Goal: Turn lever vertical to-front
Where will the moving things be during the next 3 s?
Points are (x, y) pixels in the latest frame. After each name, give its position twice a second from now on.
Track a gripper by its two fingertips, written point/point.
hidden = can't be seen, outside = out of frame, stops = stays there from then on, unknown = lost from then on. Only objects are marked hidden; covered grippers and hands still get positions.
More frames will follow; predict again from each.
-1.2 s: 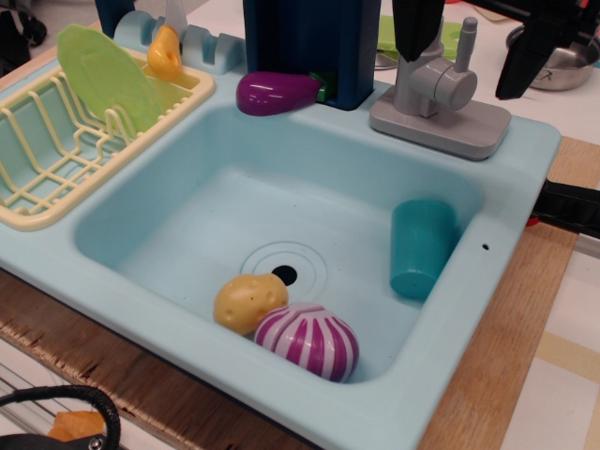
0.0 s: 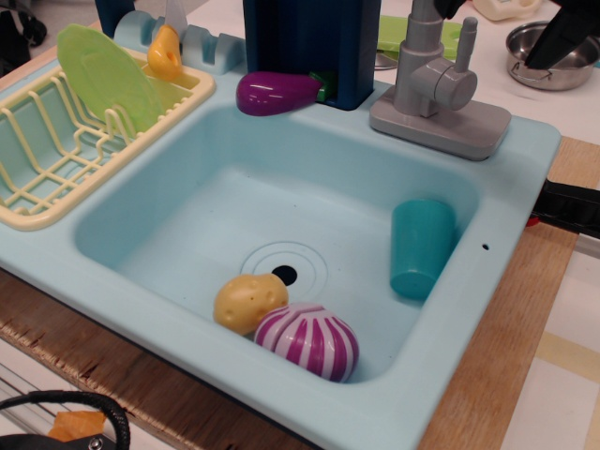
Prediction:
black robot gripper: (446, 18)/(531, 67) (462, 21)/(544, 69) (437, 23)/(511, 68) (447, 52)/(477, 72) (435, 73)/(461, 87) (405, 118)/(430, 129) (373, 181)/(390, 189)

